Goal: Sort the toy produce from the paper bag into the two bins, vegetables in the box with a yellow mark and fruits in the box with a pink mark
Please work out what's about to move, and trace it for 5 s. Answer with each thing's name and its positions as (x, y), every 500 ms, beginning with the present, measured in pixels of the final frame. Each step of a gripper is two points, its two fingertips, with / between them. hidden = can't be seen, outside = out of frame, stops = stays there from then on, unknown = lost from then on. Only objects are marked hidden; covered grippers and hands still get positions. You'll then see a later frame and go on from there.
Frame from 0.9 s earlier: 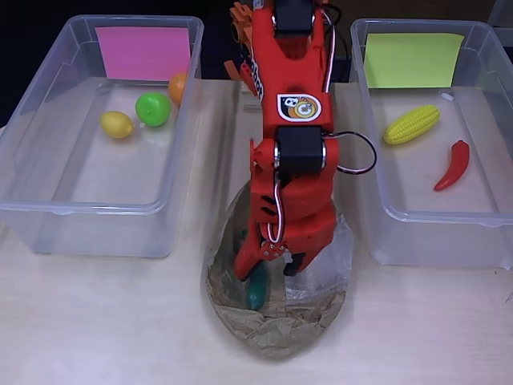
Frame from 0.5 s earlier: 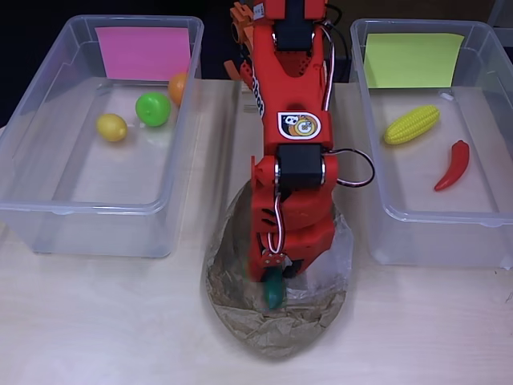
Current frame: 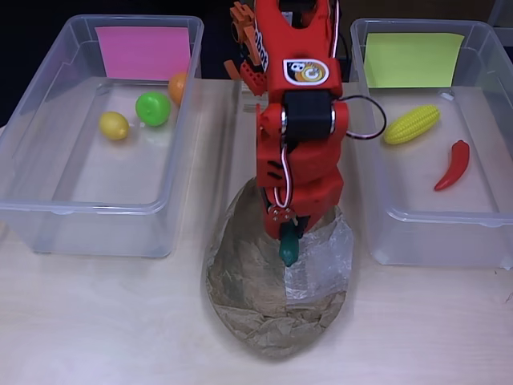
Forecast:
dark green toy cucumber: (289, 233) (344, 128) (394, 75) (399, 115) (389, 148) (384, 158) stops
gripper: (298, 233)/(292, 234) (352, 131)/(347, 132) (405, 73)/(400, 72) (407, 126)/(402, 126) (409, 143)/(390, 143) (428, 127)/(399, 128) (458, 145)/(458, 145) (356, 184)/(356, 185) (276, 189)/(276, 189) (274, 166)/(273, 166) (274, 155)/(274, 155)

